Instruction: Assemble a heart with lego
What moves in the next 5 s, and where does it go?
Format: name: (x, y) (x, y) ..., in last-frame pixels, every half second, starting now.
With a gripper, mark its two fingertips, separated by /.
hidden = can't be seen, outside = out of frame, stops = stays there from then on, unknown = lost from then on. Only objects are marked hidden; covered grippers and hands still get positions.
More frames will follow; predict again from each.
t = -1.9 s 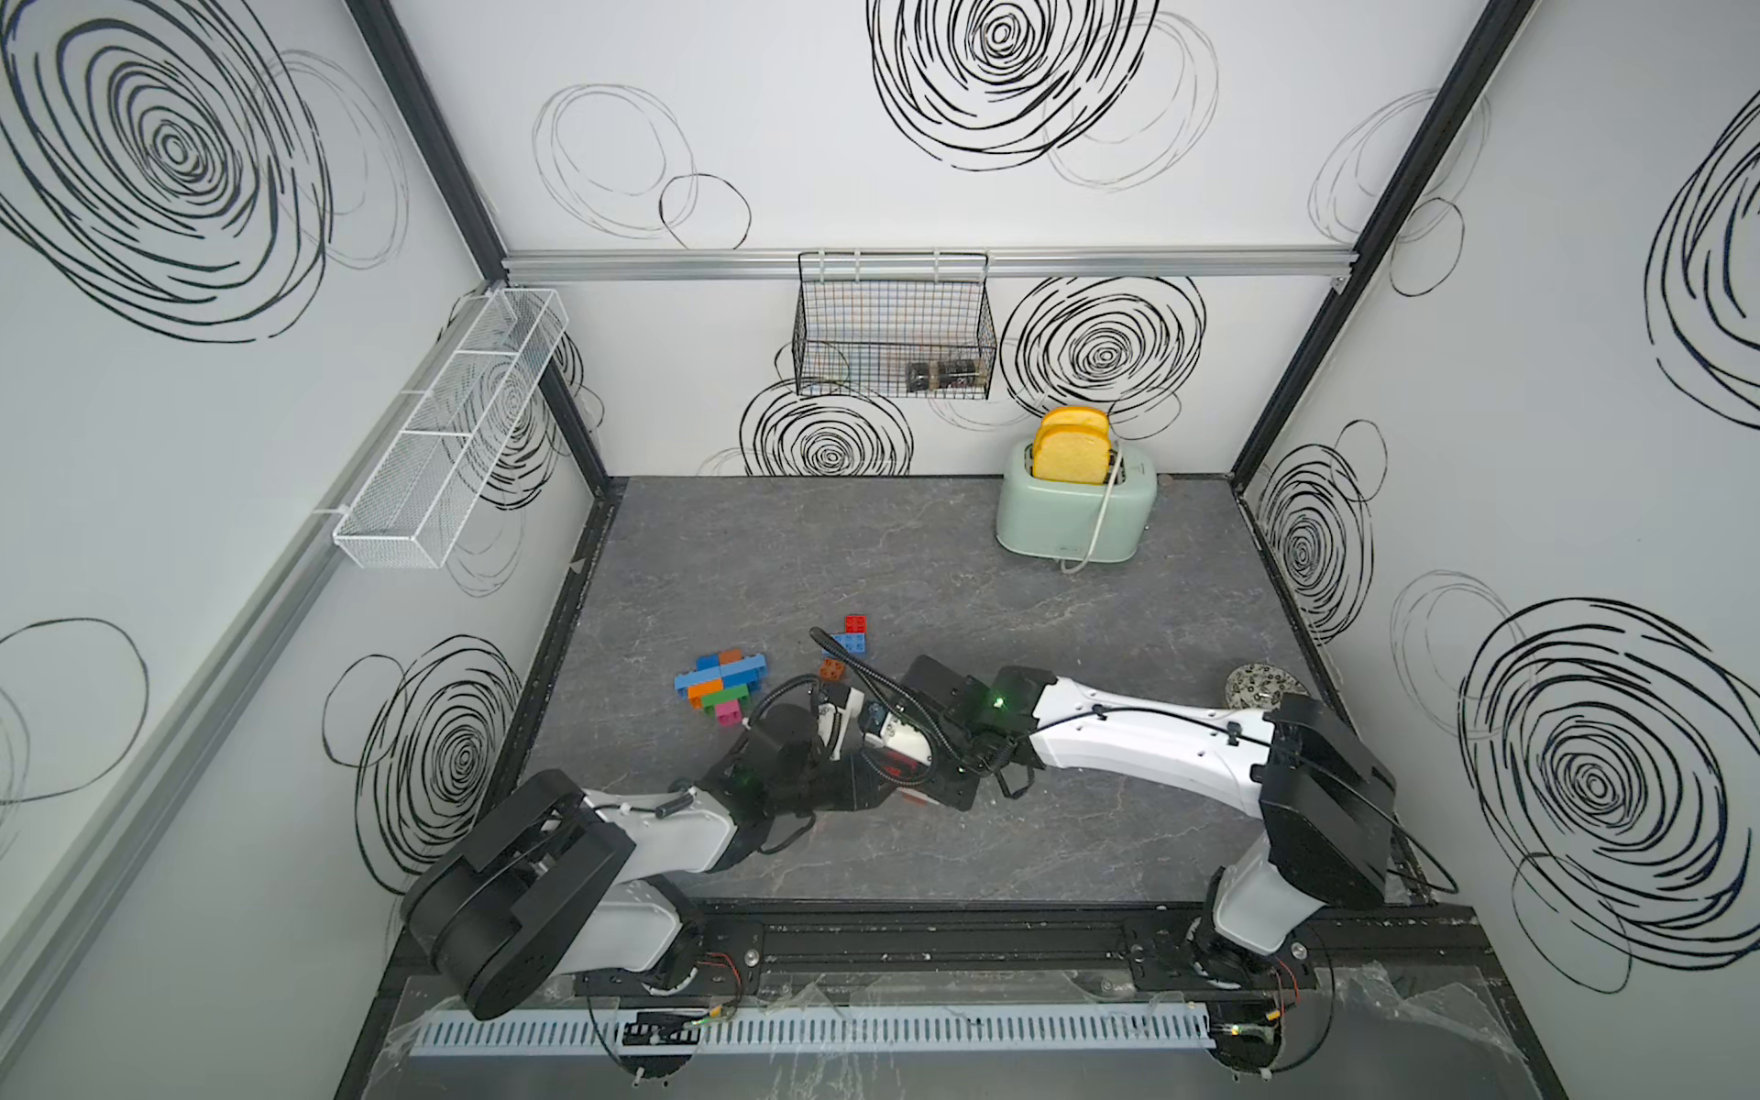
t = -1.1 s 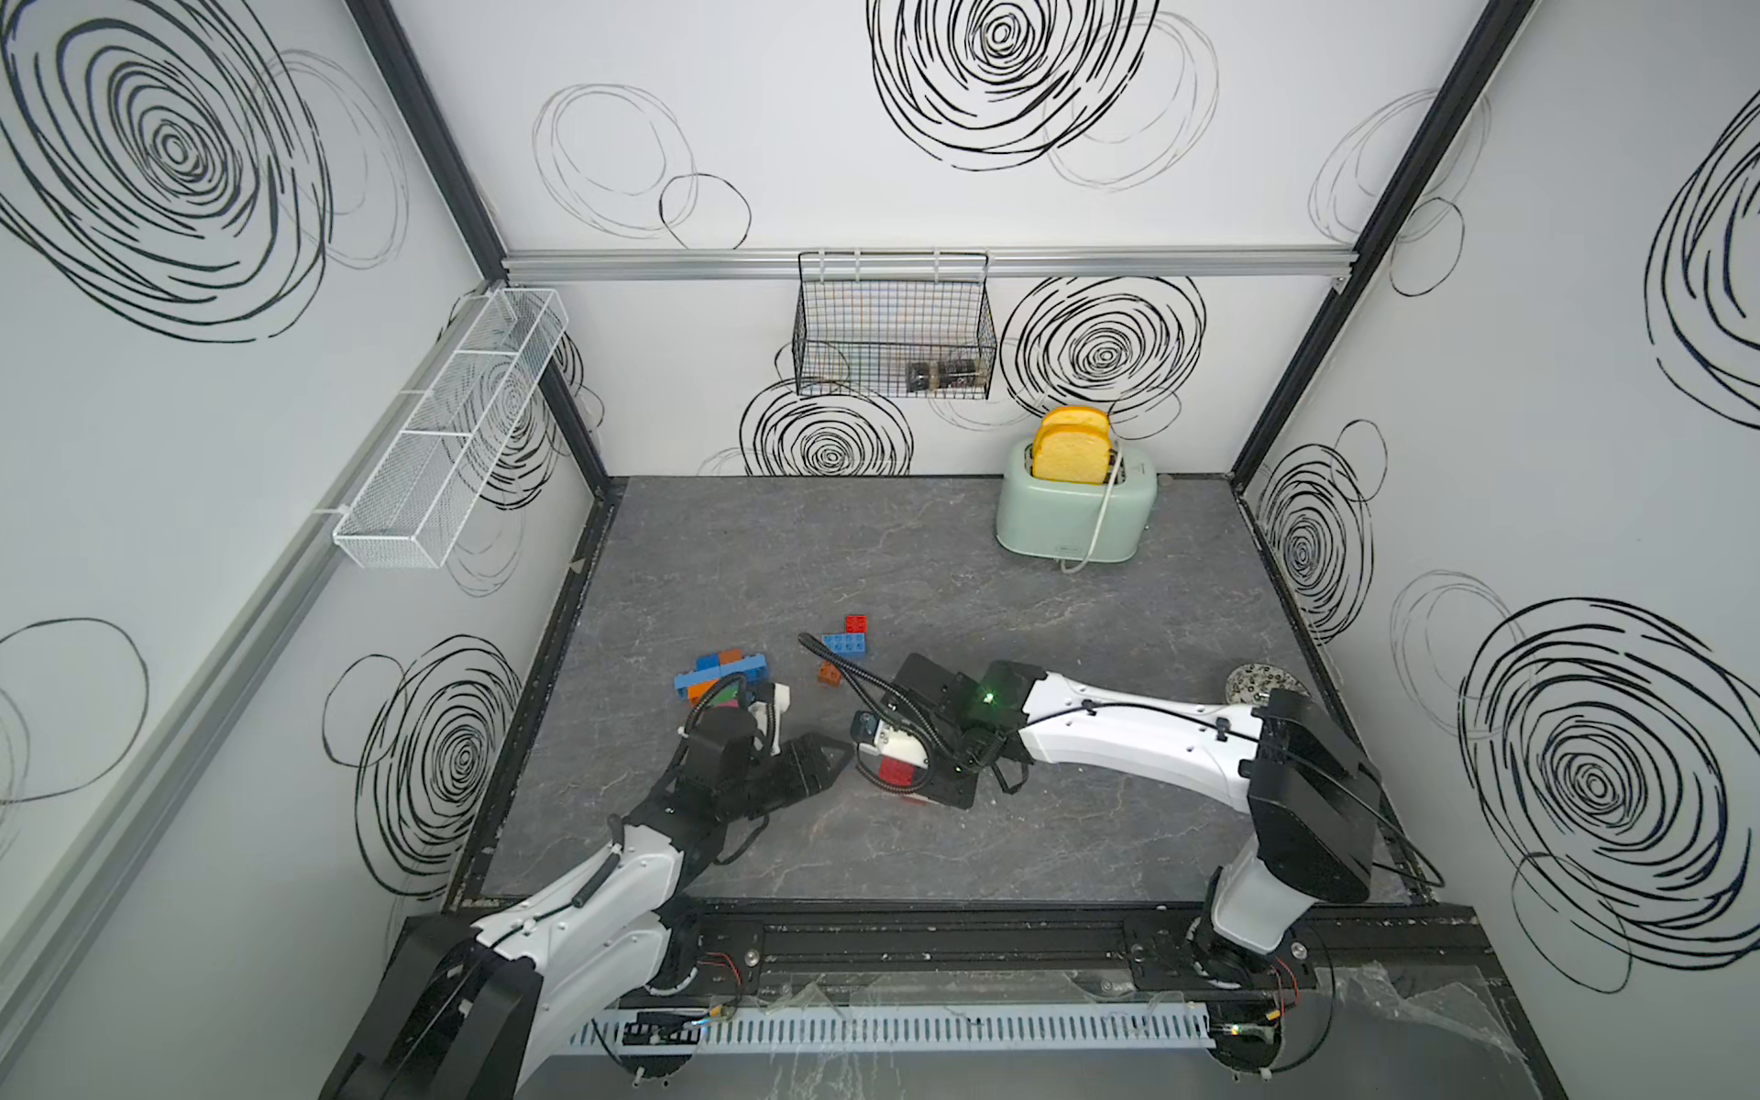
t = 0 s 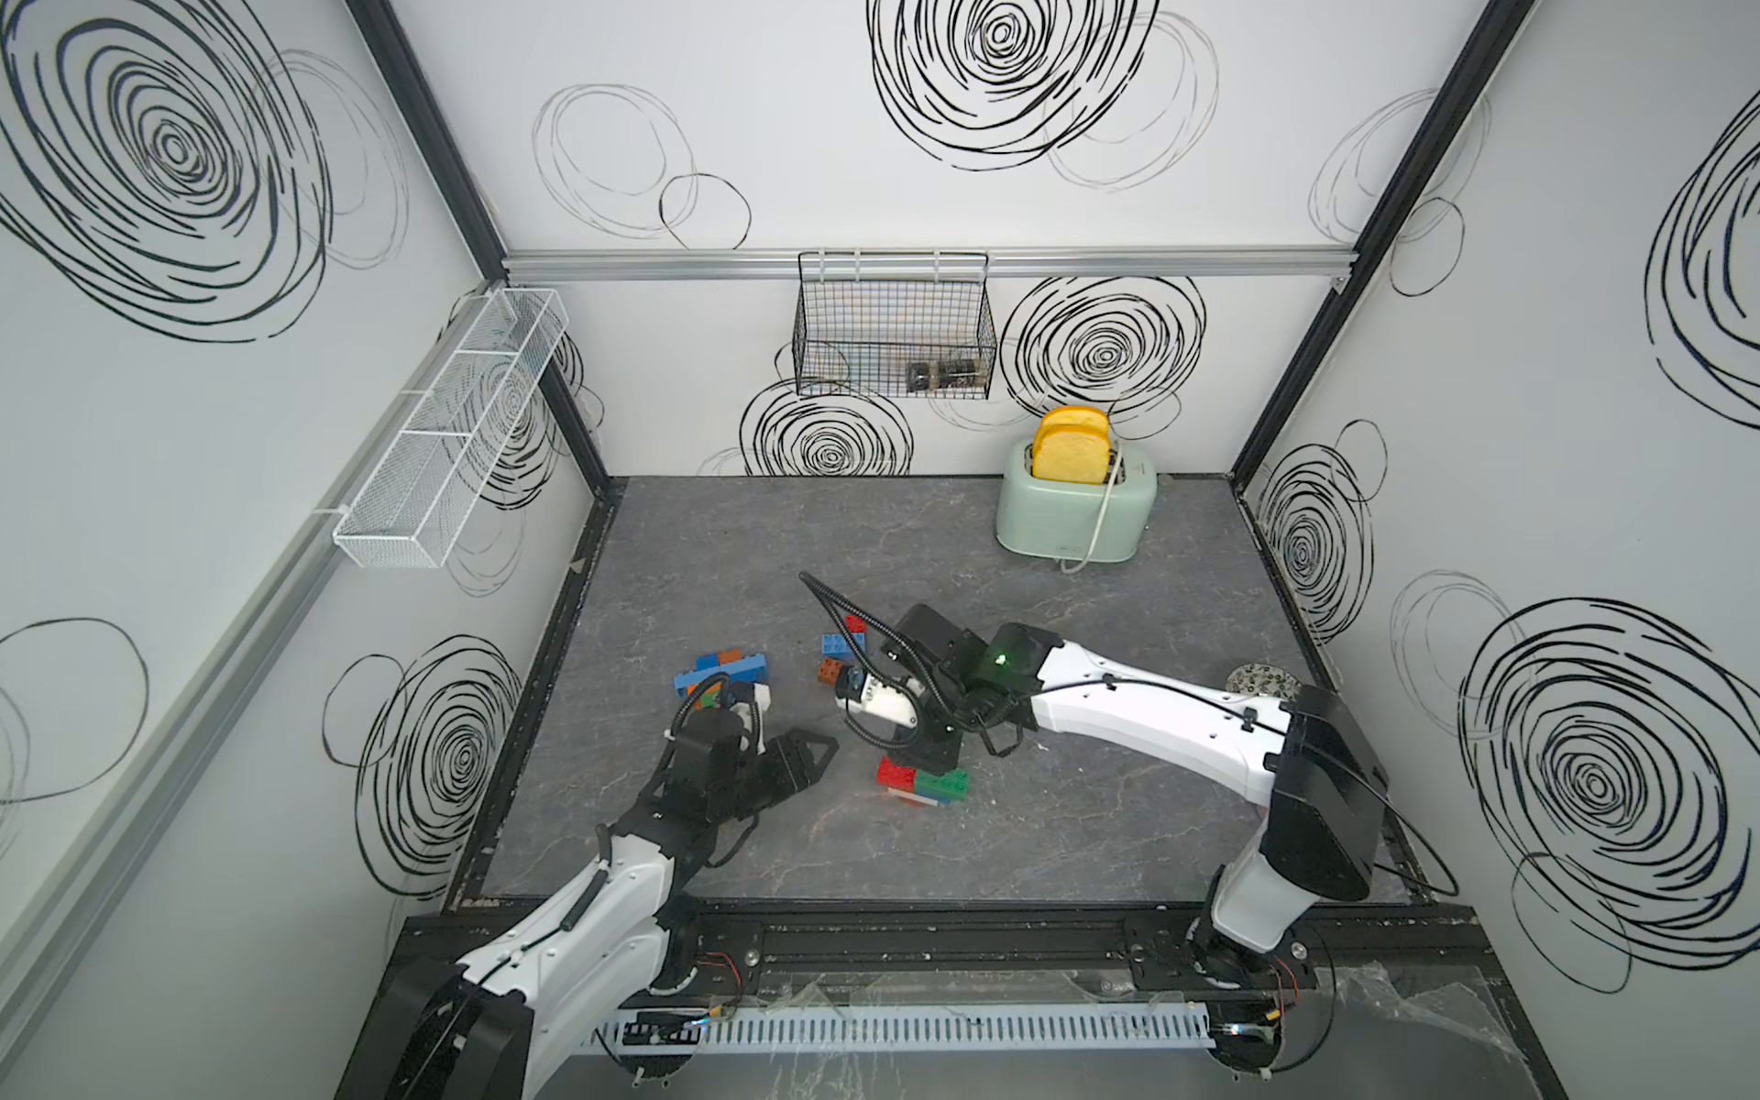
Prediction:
blue lego brick: (841, 646) (841, 646) (841, 646) (838, 646) (834, 646) (840, 654) (879, 664) hidden (924, 682) stops
right gripper: (907, 764)/(929, 742) (891, 696)/(916, 679) (866, 674)/(885, 652) (853, 668)/(869, 644) (839, 661)/(853, 637) (841, 666)/(854, 642) (880, 678)/(895, 653) (919, 693)/(936, 668) stops

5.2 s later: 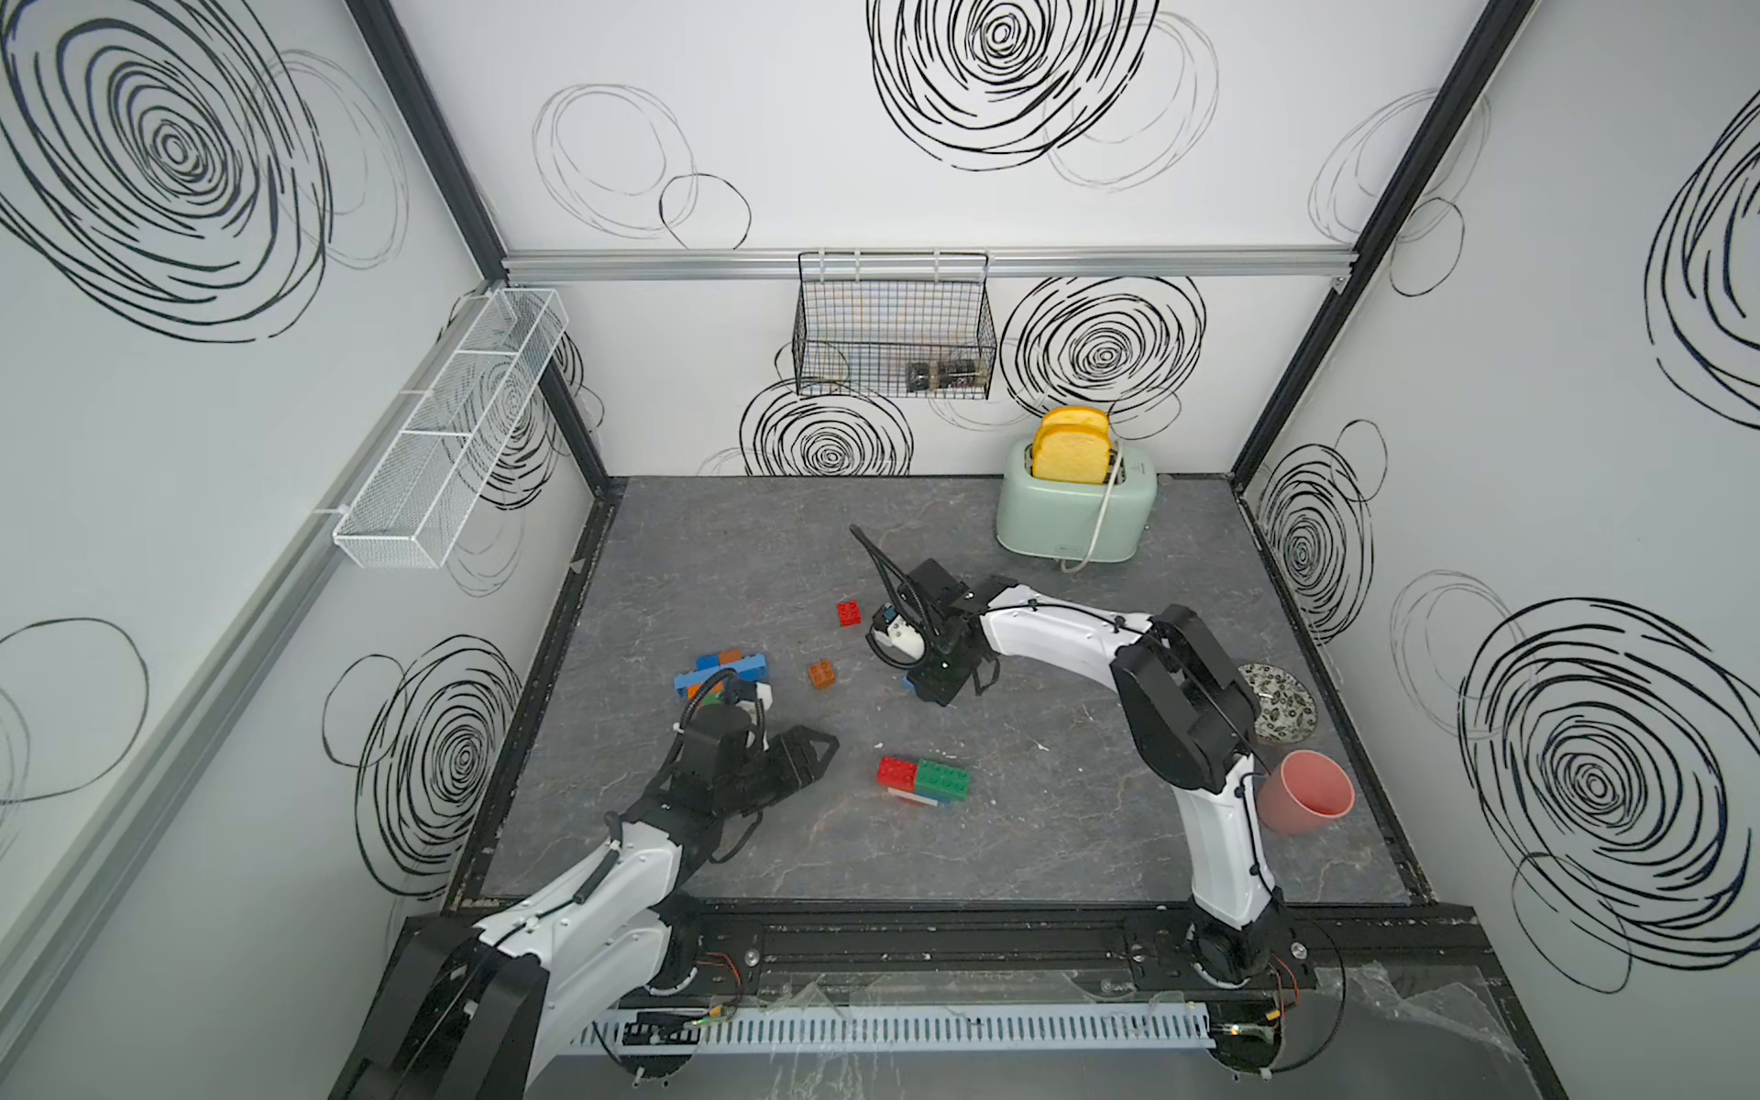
red and green lego assembly: (924, 781) (924, 781) (924, 781) (924, 781) (925, 782) (929, 786) (938, 789) (948, 790) (953, 793) stops
blue lego brick: (924, 682) (878, 700) (866, 721) (865, 736) (868, 744) (872, 758) (879, 767) (892, 762) (898, 763) (909, 766) (918, 769)
left gripper: (831, 734)/(839, 745) (824, 725)/(834, 738) (821, 723)/(832, 737) (819, 723)/(831, 737) (821, 724)/(832, 738) (830, 731)/(841, 746) (857, 743)/(867, 762) (887, 750)/(894, 772) (900, 754)/(905, 777) (907, 756)/(913, 780) (915, 756)/(921, 781)
right gripper: (921, 696)/(938, 671) (885, 714)/(901, 689) (879, 740)/(894, 715) (881, 758)/(895, 734) (885, 766)/(899, 741) (890, 780)/(904, 756) (899, 789)/(913, 764) (910, 784)/(923, 759) (917, 785)/(930, 760) (926, 788)/(940, 763) (934, 789)/(948, 764)

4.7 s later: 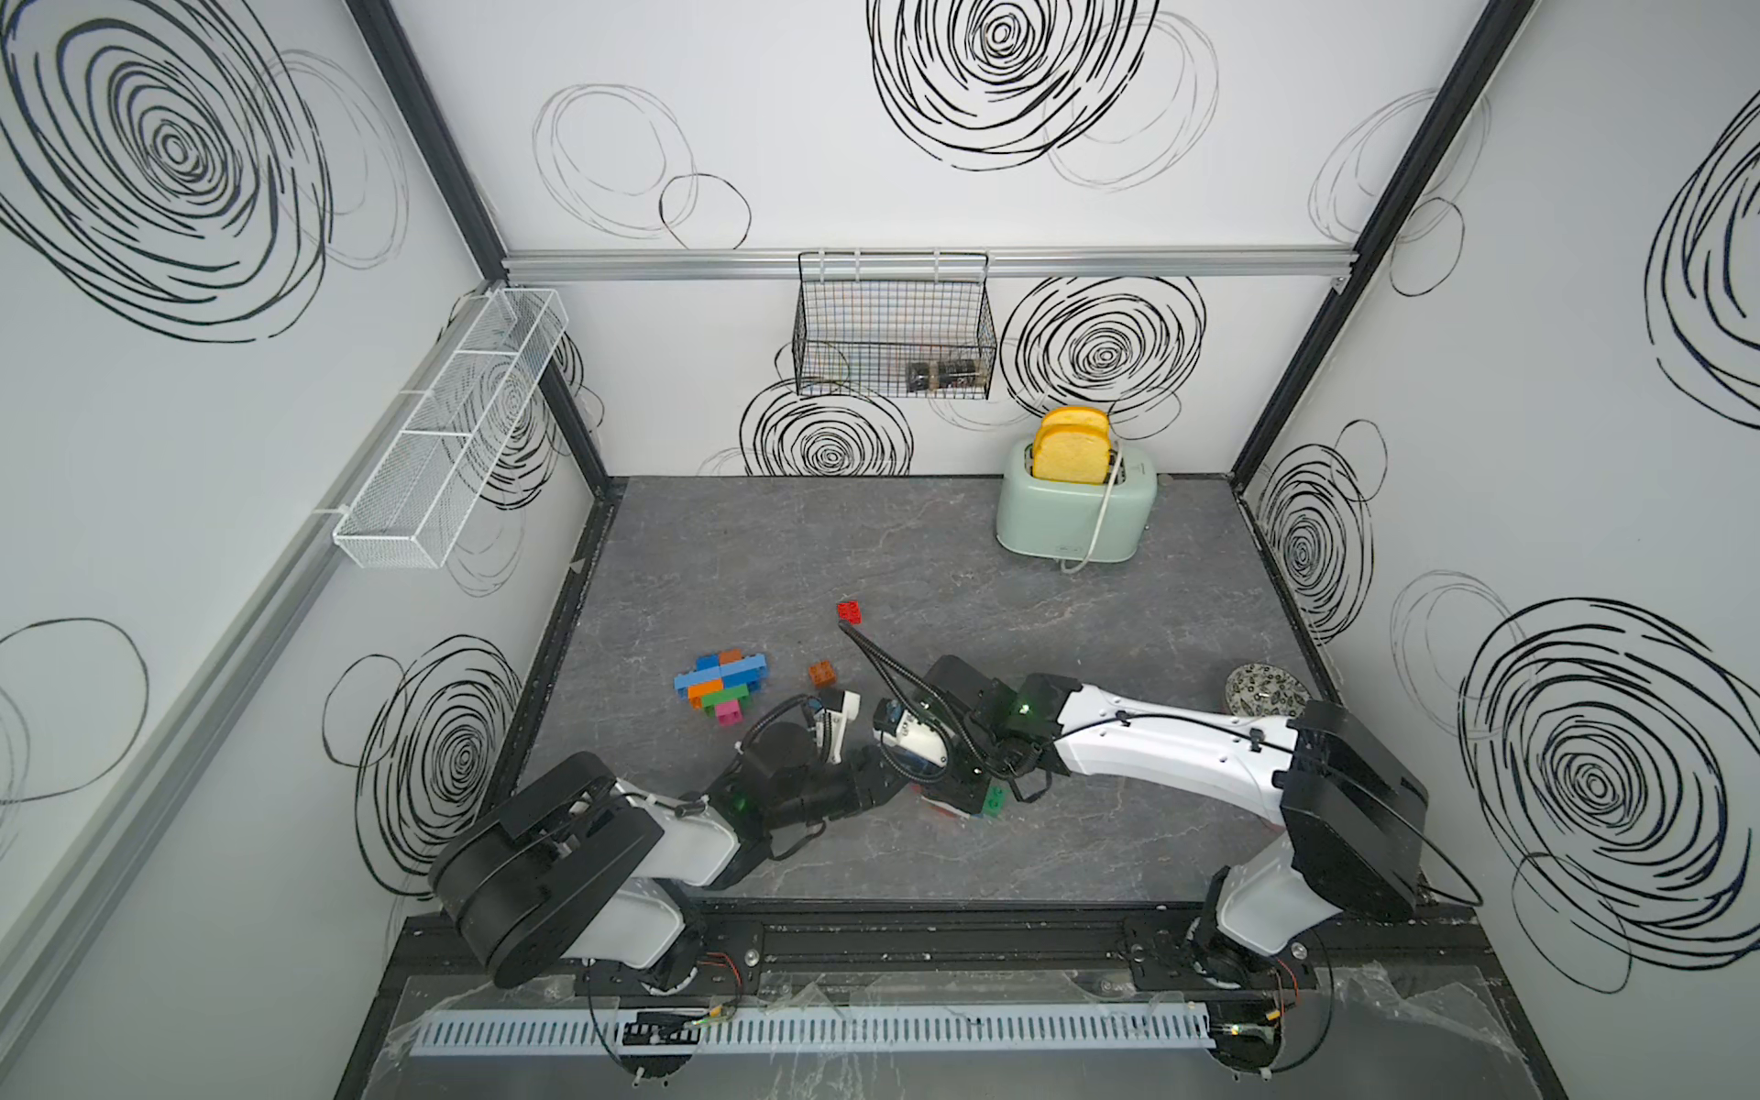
red and green lego assembly: (960, 795) (963, 797) (965, 800) (968, 800) (967, 799) (970, 799) (983, 802) (996, 805) stops
left gripper: (910, 756)/(916, 781) (919, 756)/(924, 781) (927, 754)/(929, 778) (927, 754)/(929, 778) (930, 755)/(932, 780) (926, 754)/(929, 778) (912, 747)/(916, 771) (897, 740)/(902, 764) (886, 738)/(893, 760) stops
right gripper: (929, 789)/(943, 764) (938, 789)/(951, 764) (954, 784)/(971, 759) (957, 782)/(973, 757) (954, 781)/(971, 756) (954, 787)/(971, 761) (960, 802)/(978, 771) (966, 816)/(984, 782) (975, 825)/(993, 788) (986, 828)/(1003, 791) (992, 830)/(1008, 791)

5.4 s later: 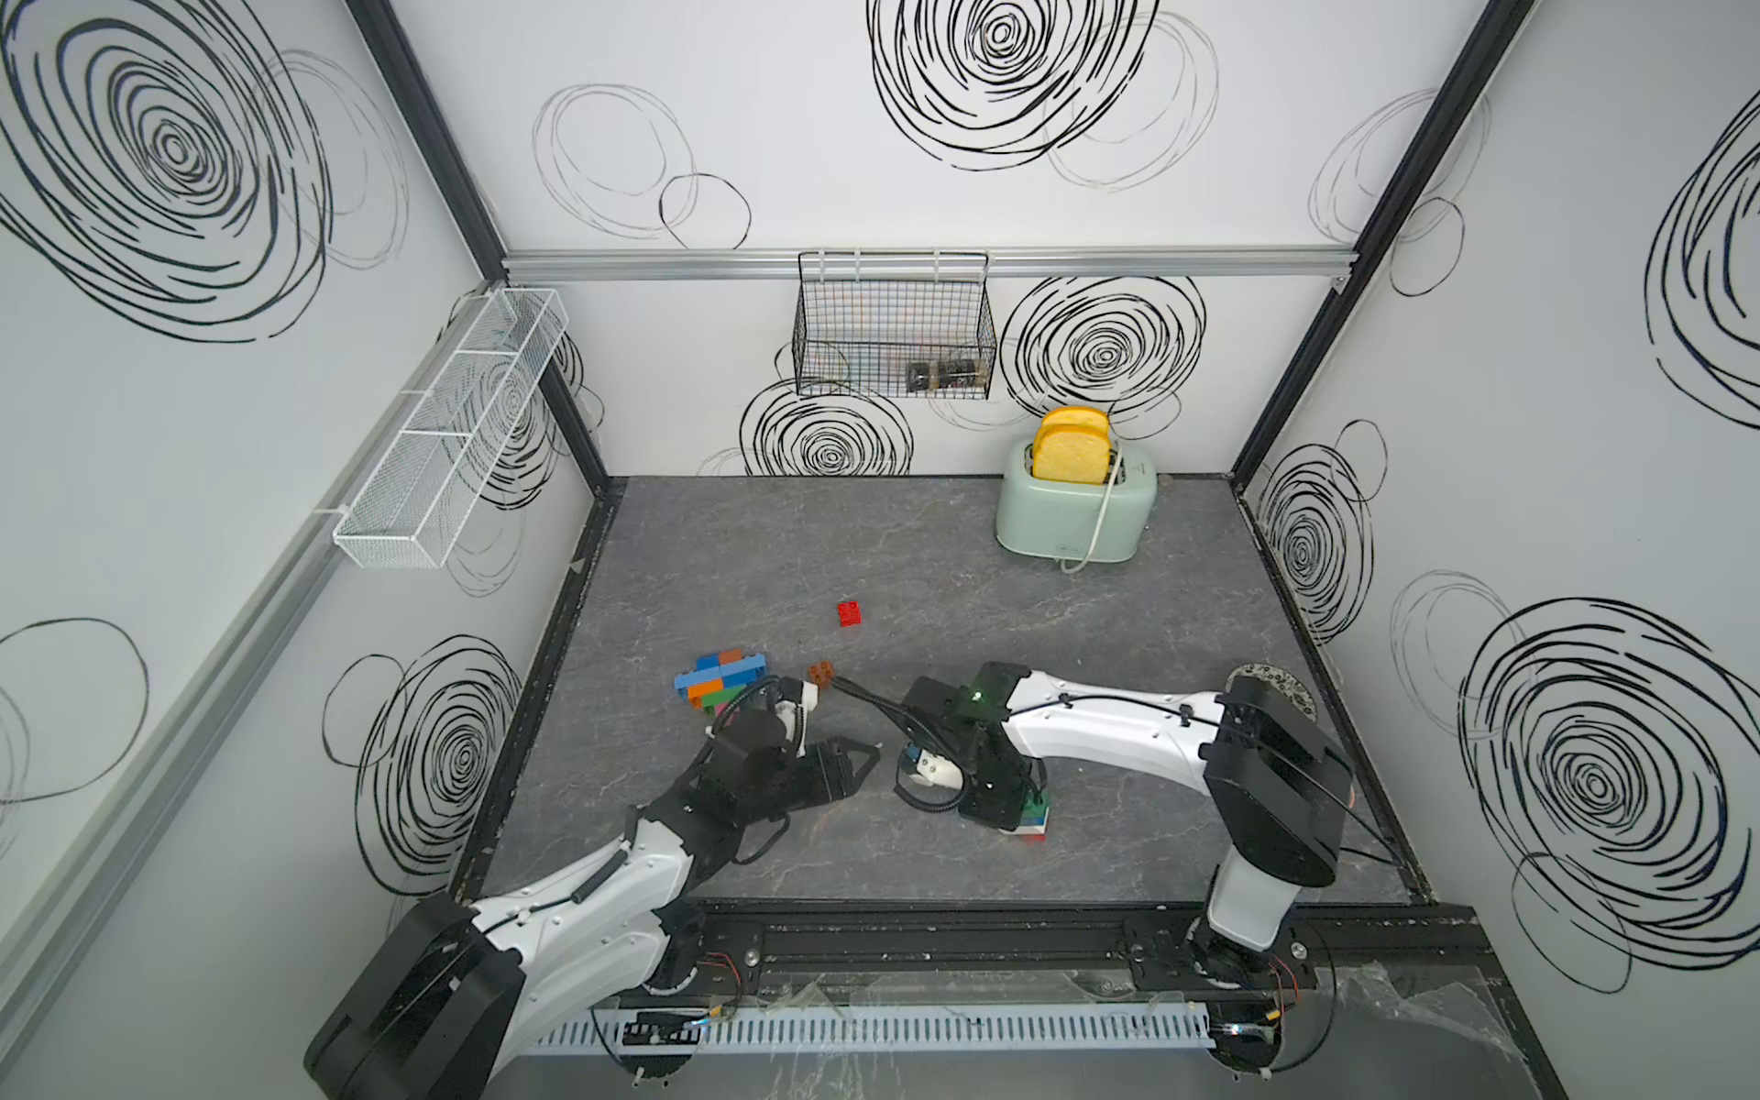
red and green lego assembly: (1007, 808) (979, 748) (943, 726) (924, 750) (923, 754) (926, 756) (929, 756) (927, 751) stops
blue lego brick: hidden (927, 737) (899, 712) (882, 739) (882, 742) (885, 745) (888, 745) (884, 740) stops
left gripper: (875, 742)/(883, 756) (861, 731)/(872, 745) (831, 718)/(841, 731) (833, 723)/(844, 734) (851, 731)/(862, 748) (879, 732)/(890, 756) (895, 729)/(903, 756) (894, 729)/(902, 754) (875, 736)/(885, 756) stops
right gripper: (990, 828)/(1007, 789) (973, 775)/(987, 737) (938, 754)/(954, 718) (923, 773)/(935, 737) (923, 775)/(934, 740) (931, 775)/(942, 740) (937, 775)/(948, 740) (933, 771)/(944, 735) stops

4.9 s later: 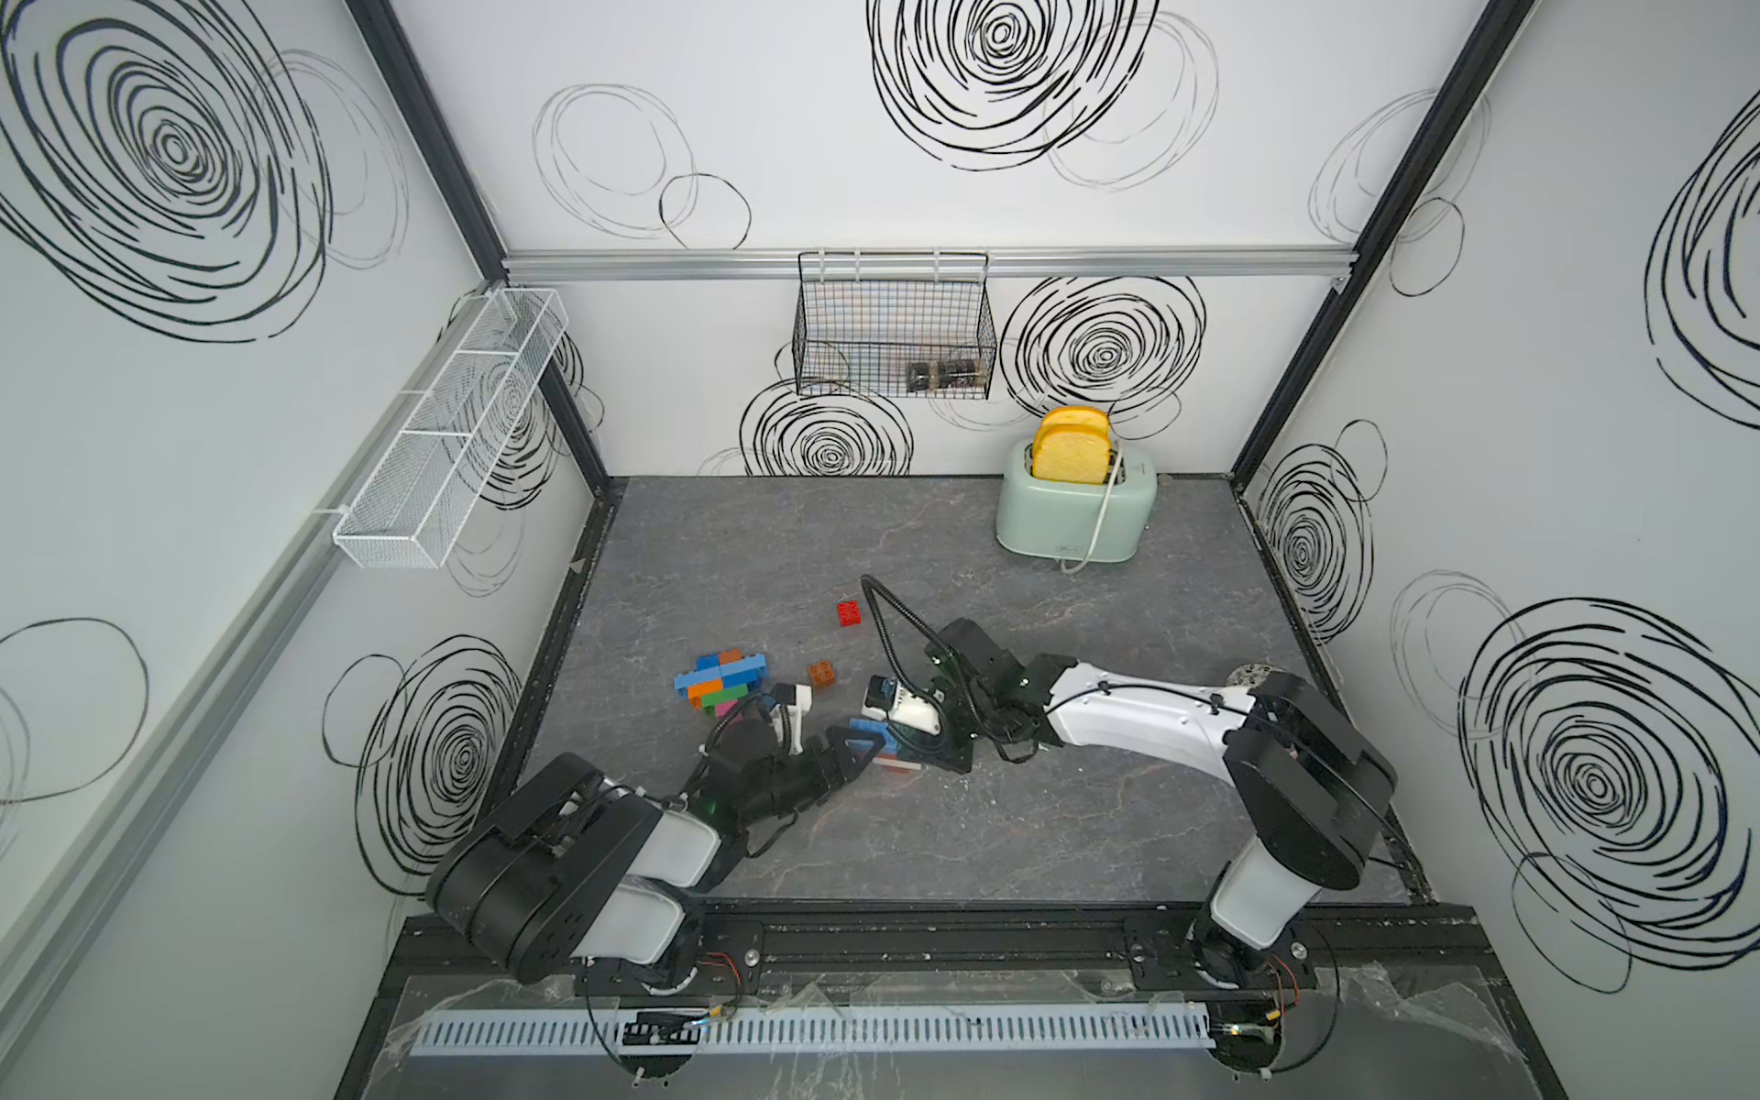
left gripper: (866, 731)/(877, 751) (869, 729)/(880, 748) (866, 723)/(883, 742) (866, 723)/(883, 742) (866, 723)/(883, 742) (871, 725)/(885, 745) (867, 726)/(881, 743) (853, 717)/(865, 731) (824, 712)/(835, 726) stops
right gripper: (924, 764)/(935, 729) (924, 762)/(935, 726) (921, 762)/(932, 726) (921, 762)/(932, 726) (921, 762)/(932, 726) (919, 766)/(930, 730) (921, 778)/(934, 734) (915, 772)/(931, 730) (898, 724)/(922, 696) (868, 638)/(893, 626) (841, 630)/(860, 609)

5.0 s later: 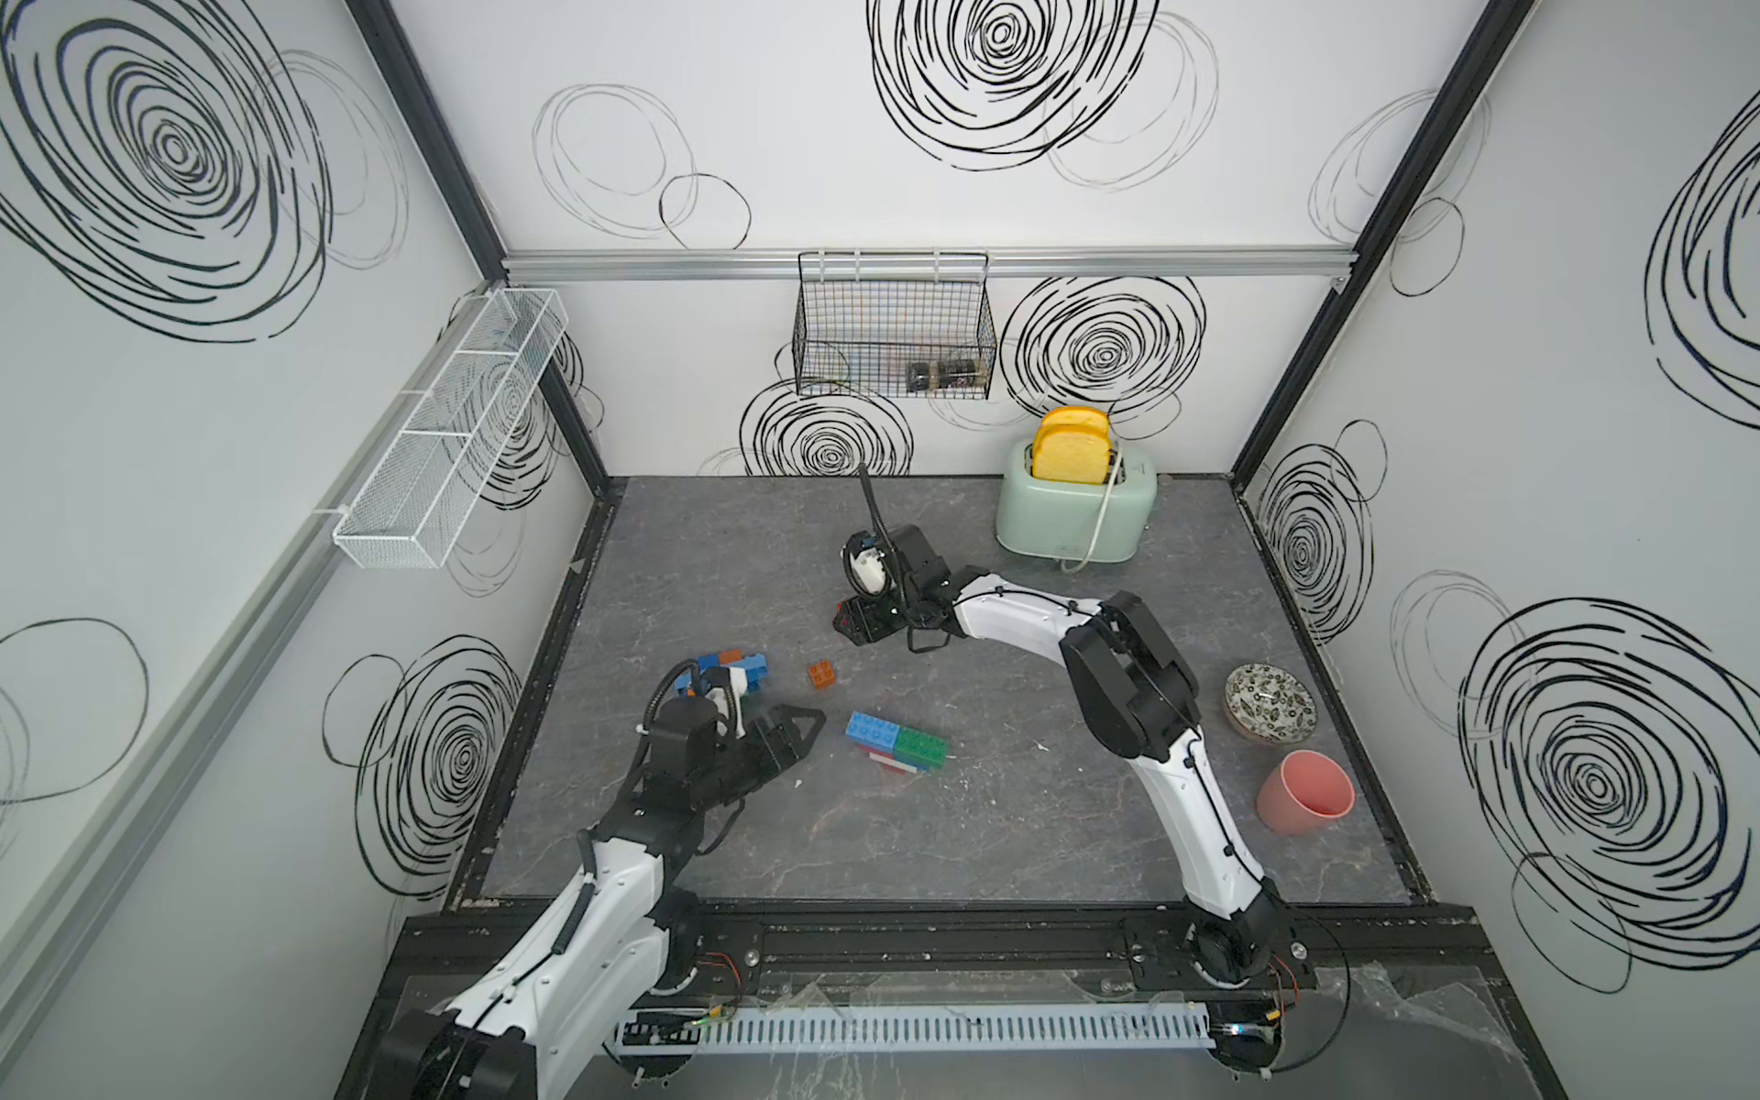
left gripper: (817, 707)/(828, 720) (817, 707)/(828, 720) (821, 710)/(832, 722) (837, 723)/(848, 737) (848, 721)/(858, 737) (855, 722)/(866, 740) (862, 724)/(873, 743) (870, 725)/(881, 745) stops
right gripper: (839, 630)/(858, 608) (839, 630)/(855, 608) (849, 632)/(863, 613) (962, 669)/(976, 652) (989, 715)/(1003, 698) (979, 713)/(994, 697) (969, 711)/(985, 695) (955, 713)/(972, 697) (924, 728)/(941, 711) (912, 741)/(928, 724) (908, 747)/(925, 730)

